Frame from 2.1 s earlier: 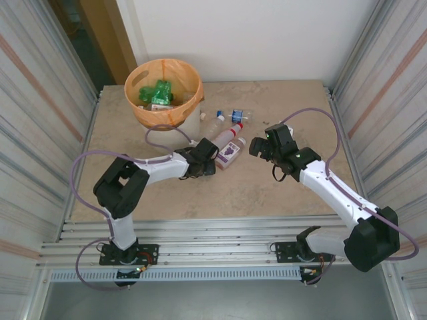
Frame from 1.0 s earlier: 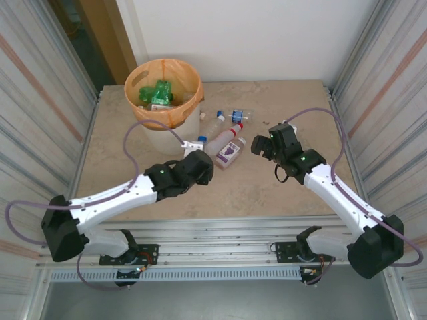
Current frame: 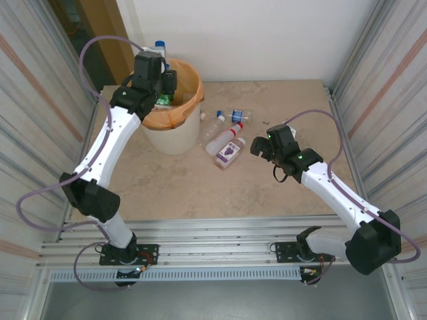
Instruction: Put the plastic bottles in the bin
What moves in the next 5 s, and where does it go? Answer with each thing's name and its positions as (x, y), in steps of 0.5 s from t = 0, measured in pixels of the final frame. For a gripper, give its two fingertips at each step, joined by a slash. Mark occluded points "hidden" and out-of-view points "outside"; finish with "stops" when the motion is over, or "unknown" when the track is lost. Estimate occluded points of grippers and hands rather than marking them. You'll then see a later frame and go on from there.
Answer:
Pepsi bottle with blue cap: (163, 68) (154, 75) (166, 93) (170, 100) stops
grape-label juice bottle: (230, 153) (230, 153) (230, 153) (230, 153) (230, 153) (231, 153) (234, 154) (238, 154) (238, 154) (238, 154) (243, 154)
robot's left gripper: (155, 75)/(170, 75) (144, 83)/(159, 83) (139, 85)/(159, 86) (137, 92)/(160, 92) (142, 107)/(171, 108) (137, 126)/(164, 123) (139, 129)/(165, 124) stops
robot's right gripper: (258, 145)/(281, 153) (257, 147)/(279, 154) (256, 148)/(278, 155) (247, 149)/(269, 155) (230, 151)/(252, 156) (221, 152)/(242, 157) (219, 152)/(239, 157) (228, 153)/(249, 159) (227, 153)/(248, 158) (229, 155)/(249, 160) (235, 158)/(249, 160)

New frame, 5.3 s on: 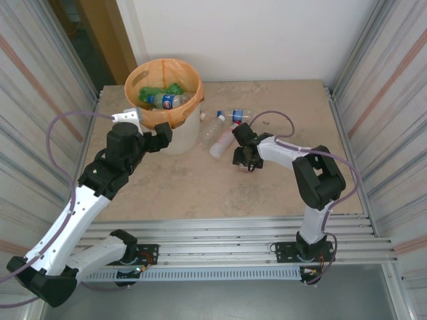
grape-label juice bottle: (246, 155) (242, 144) (238, 134) (231, 130) (228, 129) (209, 105) (183, 75) hidden hidden hidden hidden
whitish bottle with red cap: (224, 141) (231, 143) (238, 145) stops
robot's left gripper: (140, 130)/(165, 125) (146, 129)/(170, 124) (182, 122)/(203, 122) (213, 119)/(230, 121) (223, 120)/(230, 121) (214, 113)/(222, 115) (165, 58)/(177, 61) (159, 61)/(170, 66) (156, 68)/(165, 74) (151, 73)/(166, 82) (156, 76)/(175, 85)
robot's right gripper: (239, 160)/(254, 162) (241, 145)/(256, 146) (234, 142)/(248, 138) (222, 144)/(235, 137) (218, 142)/(231, 134) (216, 143)/(236, 131) (240, 136)/(264, 133) (250, 135)/(274, 136) stops

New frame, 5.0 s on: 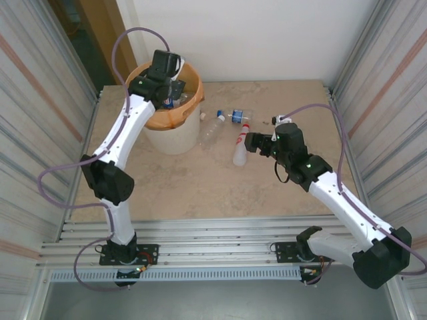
whitish bottle with red cap: (241, 146) (241, 146) (241, 146) (241, 146) (243, 146) (238, 140) (233, 135) (226, 130) (218, 127) (204, 117) (186, 104)
robot's left gripper: (156, 76)/(175, 85) (155, 78)/(184, 87) (156, 109)/(183, 113) (157, 127)/(182, 126) (157, 127)/(182, 125) (158, 128)/(183, 125) (171, 123)/(193, 121) (200, 114)/(217, 115) (209, 113)/(215, 113) (197, 84)/(203, 84) (170, 46)/(177, 47)
robot's right gripper: (251, 136)/(274, 137) (242, 143)/(265, 146) (236, 145)/(258, 149) (233, 146)/(253, 149) (236, 151)/(251, 153) (243, 158)/(251, 159) (233, 146)/(241, 146) (214, 141)/(221, 138) (208, 140)/(215, 136) (205, 139)/(226, 126) (235, 133)/(260, 129)

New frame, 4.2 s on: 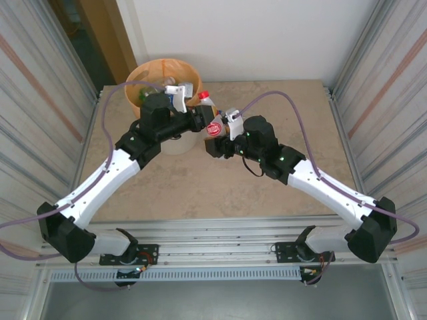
whitish bottle with red cap: (214, 125) (197, 112) (179, 98) (166, 89) (167, 93) (167, 92) (171, 90) (173, 89) stops
robot's left gripper: (210, 110)/(215, 110) (180, 58)/(187, 58) (169, 51)/(175, 52) (165, 68)/(171, 70) (164, 77)/(179, 80) (165, 74)/(184, 78) (157, 77)/(175, 78) (163, 91)/(178, 90) (167, 90)/(184, 88) (151, 81)/(175, 79) (154, 103)/(180, 103)
robot's right gripper: (205, 140)/(218, 132) (218, 133)/(241, 124) (237, 136)/(261, 132) (236, 138)/(261, 136) (237, 138)/(261, 136) (239, 137)/(263, 136) (245, 122)/(268, 125) (243, 124)/(266, 127) (245, 116)/(267, 119) (244, 98)/(263, 101) (234, 92)/(251, 93)

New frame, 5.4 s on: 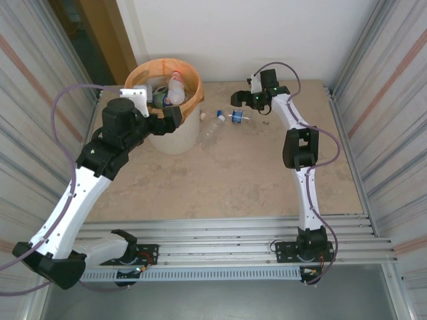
blue-label water bottle: (236, 116) (234, 118) (236, 117) (237, 120) (237, 117) (232, 112) (218, 111) (206, 109) (182, 83) (162, 75) (161, 85)
robot's left gripper: (152, 109)/(177, 109) (152, 108)/(178, 108) (151, 109)/(176, 108) (149, 109)/(174, 107) (153, 110)/(177, 108) (180, 102)/(203, 103) (195, 102)/(215, 102) (201, 102)/(212, 101) (182, 83)/(196, 84) (148, 58)/(164, 59) (150, 72)/(165, 74)
robot's right gripper: (232, 102)/(247, 104) (230, 113)/(244, 115) (231, 122)/(245, 122) (232, 125)/(241, 124) (242, 126)/(253, 126) (227, 123)/(238, 119) (211, 122)/(221, 116) (201, 120)/(212, 113) (201, 121)/(222, 108) (231, 125)/(255, 119) (237, 127)/(261, 124)

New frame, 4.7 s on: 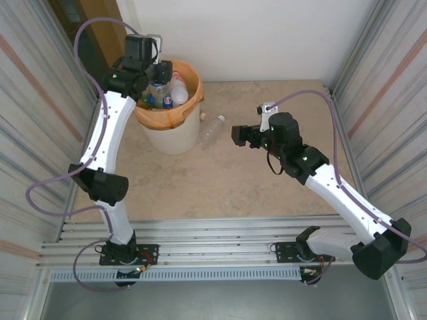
blue-label water bottle: (159, 80) (163, 89) (160, 93) (157, 94) stops
clear bottle with white cap: (211, 131) (211, 131) (211, 131) (211, 131) (211, 131) (211, 131) (211, 131) (216, 133) (223, 143) (229, 131) (225, 125)
robot's left gripper: (150, 66)/(165, 67) (154, 77)/(168, 79) (154, 74)/(176, 76) (147, 72)/(172, 73) (149, 101)/(177, 104) (139, 120)/(166, 118) (139, 122)/(166, 119) (138, 121)/(165, 118) (137, 121)/(164, 117) (154, 124)/(180, 121) (191, 117)/(212, 117)
robot's right gripper: (236, 127)/(260, 123) (237, 127)/(261, 124) (238, 126)/(262, 124) (236, 130)/(259, 131) (223, 125)/(244, 130) (209, 124)/(229, 129) (203, 121)/(222, 126) (207, 131)/(221, 135) (217, 141)/(228, 144) (224, 132)/(234, 134) (216, 126)/(226, 122)

